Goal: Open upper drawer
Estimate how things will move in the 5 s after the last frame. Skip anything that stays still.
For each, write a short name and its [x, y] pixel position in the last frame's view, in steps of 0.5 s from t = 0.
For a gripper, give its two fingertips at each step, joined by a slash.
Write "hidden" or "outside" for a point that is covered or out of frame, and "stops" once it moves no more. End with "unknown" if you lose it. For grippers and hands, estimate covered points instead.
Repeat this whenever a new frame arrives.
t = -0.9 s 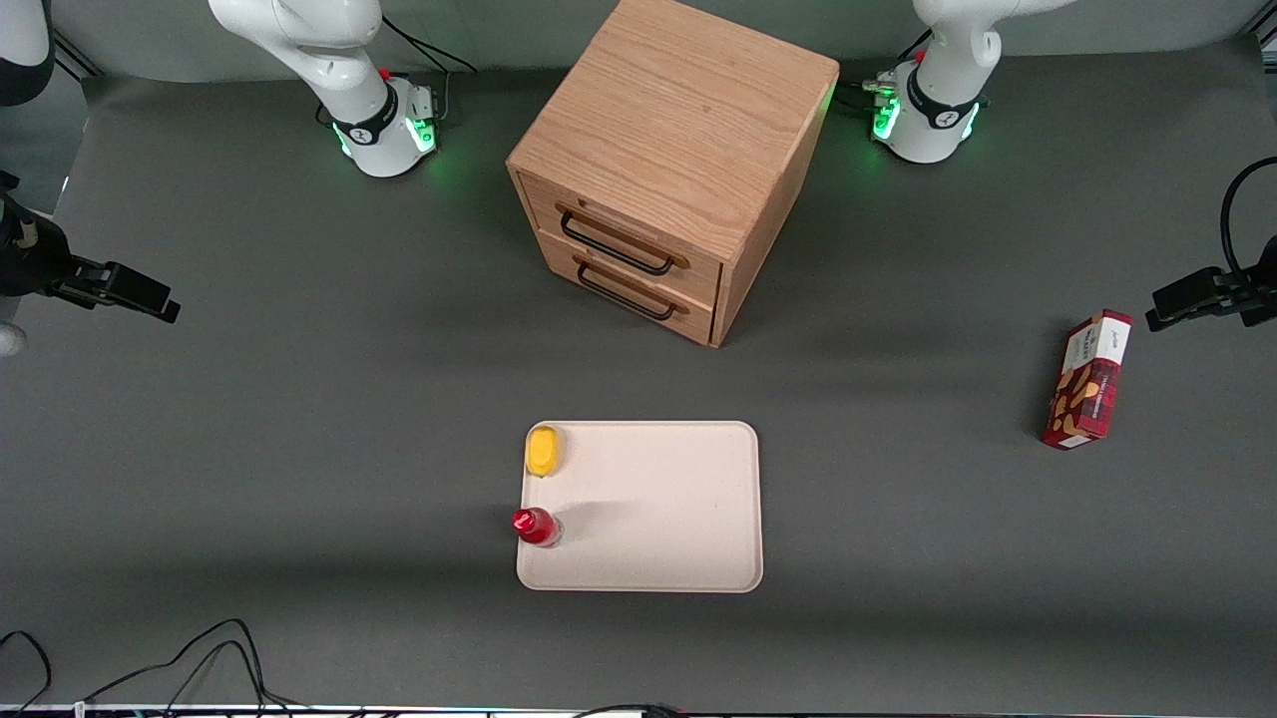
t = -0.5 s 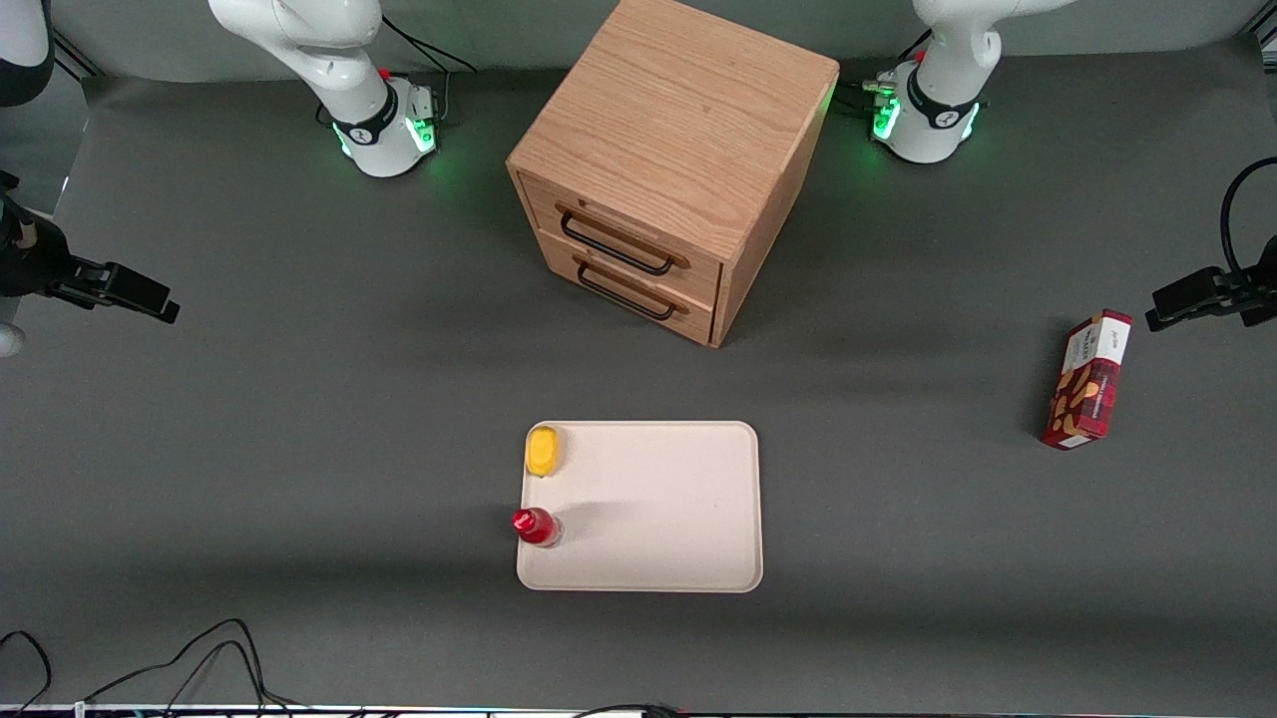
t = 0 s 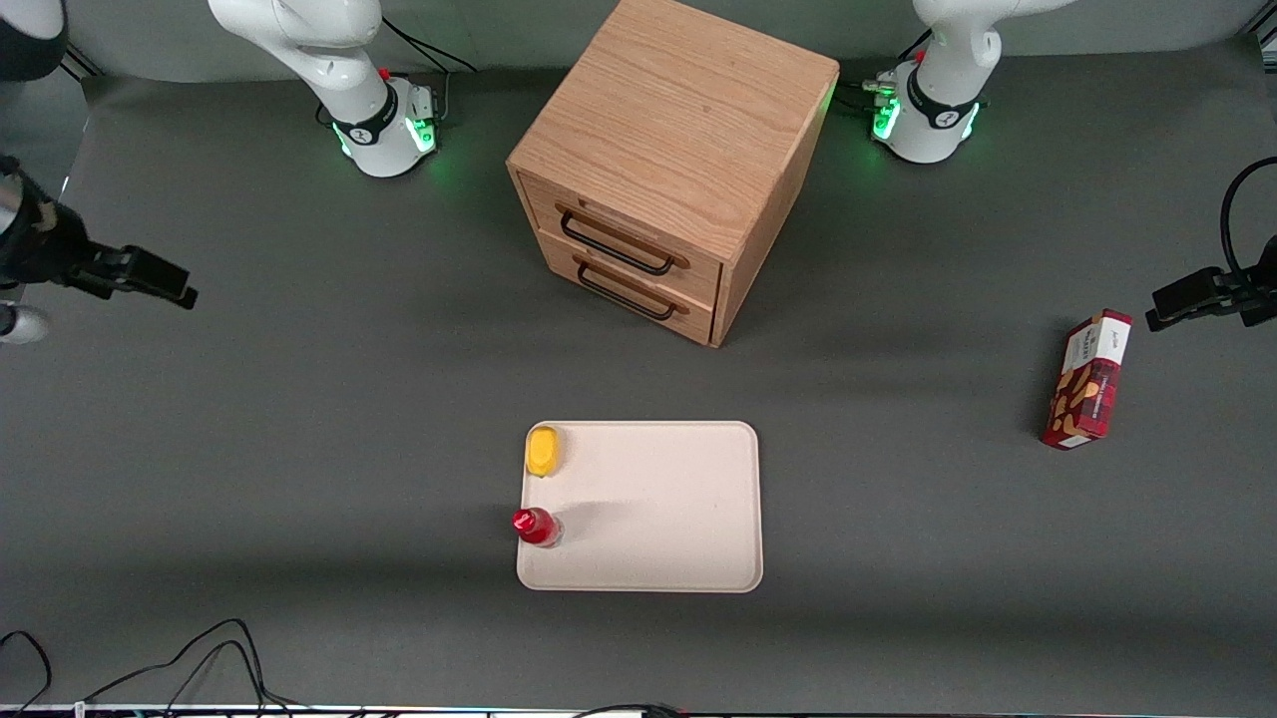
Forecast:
wooden upper drawer with black handle: [660, 168] [660, 168] [660, 168] [660, 168] [660, 168] [660, 168] [660, 168] [649, 187] [626, 228] [612, 255] [607, 264]
gripper: [113, 294]/[188, 304] [267, 241]/[350, 223] [442, 221]/[506, 176] [558, 268]/[605, 219] [596, 288]/[630, 235] [591, 296]/[622, 242] [590, 301]/[621, 248] [569, 332]/[599, 280] [537, 375]/[568, 321] [527, 407]/[556, 351] [524, 415]/[550, 357]

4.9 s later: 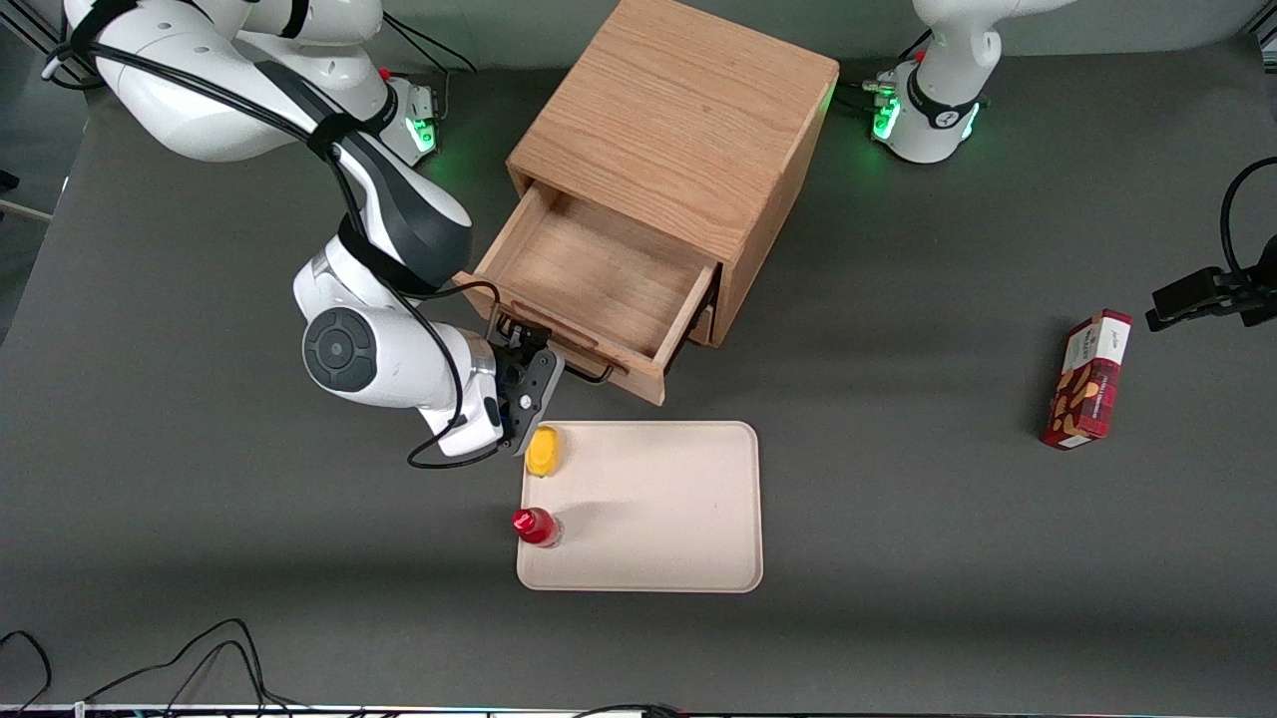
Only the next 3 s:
wooden upper drawer with black handle: [609, 261] [597, 280] [587, 299] [581, 308] stops
gripper: [525, 414]/[551, 356] [506, 431]/[534, 374] [507, 458]/[536, 400] [494, 475]/[527, 417] [494, 480]/[527, 421] [417, 425]/[473, 362] [308, 246]/[393, 234]

